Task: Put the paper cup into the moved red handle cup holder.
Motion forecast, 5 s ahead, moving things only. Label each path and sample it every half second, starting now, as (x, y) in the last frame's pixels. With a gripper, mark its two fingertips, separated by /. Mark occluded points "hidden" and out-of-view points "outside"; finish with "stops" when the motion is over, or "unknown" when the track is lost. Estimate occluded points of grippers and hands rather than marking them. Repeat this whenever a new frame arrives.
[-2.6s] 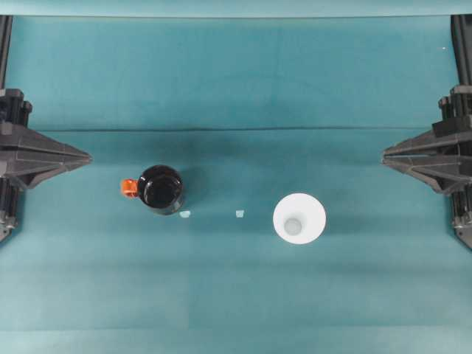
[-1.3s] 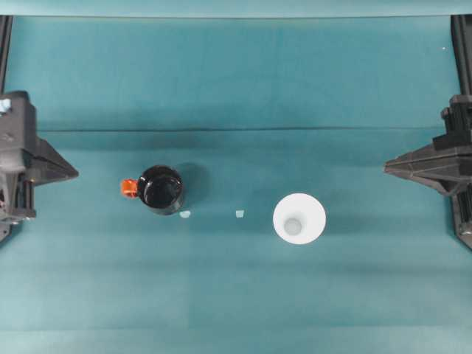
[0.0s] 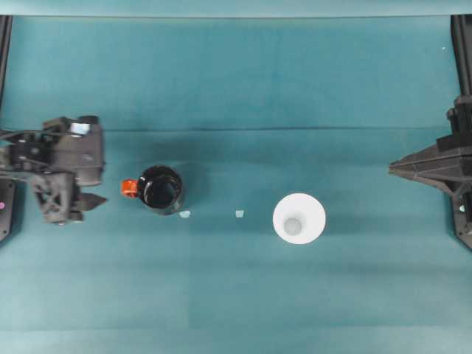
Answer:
black cup holder with red handle: (158, 190) (158, 190) (158, 190) (158, 188) (167, 185) (181, 181) (195, 178) (219, 181) (234, 190) (238, 203) (238, 203)
left gripper: (105, 165)/(108, 199) (131, 174)/(131, 199) (137, 178)/(136, 200) (137, 182)/(137, 194) (145, 181)/(145, 188) (157, 177)/(157, 185) (169, 173)/(169, 181) (192, 175)/(192, 184) (209, 184)/(208, 194) (216, 195)/(215, 206) (215, 194)/(214, 207)

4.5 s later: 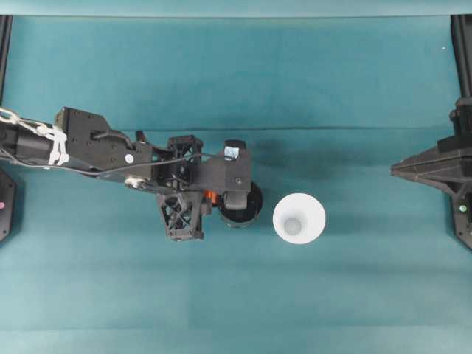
left gripper: (216, 195)/(215, 206) (215, 194)/(214, 207) (214, 191)/(213, 210) (214, 187)/(212, 214) (197, 179)/(196, 213) (161, 165)/(160, 205) (150, 161)/(149, 203) stops
right gripper: (390, 167)/(390, 174) (390, 167)/(390, 174) (390, 168)/(390, 175) (390, 169)/(390, 175) (391, 170)/(391, 176) (392, 169)/(392, 175) (393, 159)/(392, 171) (380, 148)/(371, 189) (338, 165)/(326, 197) (308, 197)/(301, 212) (305, 201)/(300, 213)

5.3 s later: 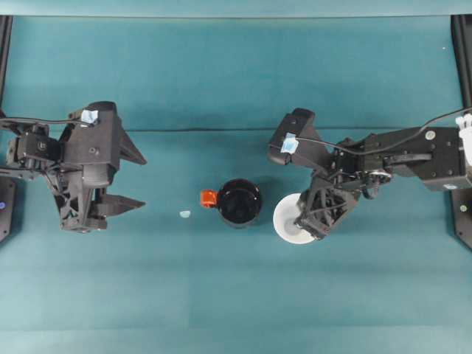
white paper cup: (299, 218) (285, 204) (271, 190) (257, 177) (243, 188) (239, 195) (240, 197) (239, 201) stops
right gripper: (304, 204)/(299, 213) (291, 193)/(286, 202) (277, 182)/(273, 191) (264, 171)/(259, 180) (251, 182)/(247, 191) (247, 189)/(243, 197) (249, 190)/(244, 198) (247, 194)/(243, 202) (247, 190)/(238, 205) (247, 174)/(237, 200) (248, 154)/(237, 193)

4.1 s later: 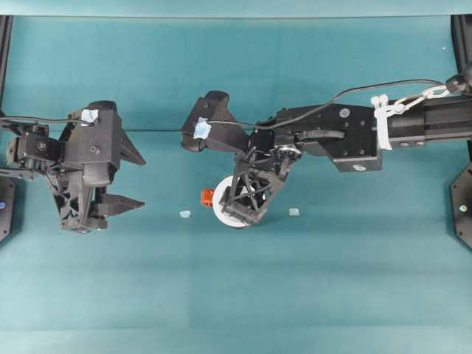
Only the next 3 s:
right gripper: (247, 189)/(237, 205) (247, 169)/(237, 198) (248, 149)/(237, 191) (277, 144)/(270, 191) (313, 142)/(311, 191) (327, 137)/(326, 188) (330, 137)/(329, 188)

